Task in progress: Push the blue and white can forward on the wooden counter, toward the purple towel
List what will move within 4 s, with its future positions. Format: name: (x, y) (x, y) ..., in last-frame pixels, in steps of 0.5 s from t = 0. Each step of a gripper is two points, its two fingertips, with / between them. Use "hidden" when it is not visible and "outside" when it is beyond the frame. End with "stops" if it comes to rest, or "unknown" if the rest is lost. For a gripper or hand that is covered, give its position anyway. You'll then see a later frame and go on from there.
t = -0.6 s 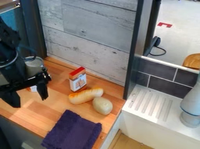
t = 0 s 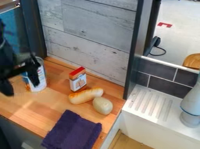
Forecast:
blue and white can: (33, 74) (33, 74) (33, 74) (33, 74) (33, 74) (33, 75) (34, 79) (35, 85) (37, 92)
black robot gripper: (10, 95)/(37, 86) (8, 76)/(32, 70) (6, 57)/(28, 54) (14, 57)/(35, 56) (23, 58)/(41, 57) (27, 60)/(47, 59) (28, 65)/(49, 64) (28, 72)/(49, 71) (28, 78)/(49, 78)

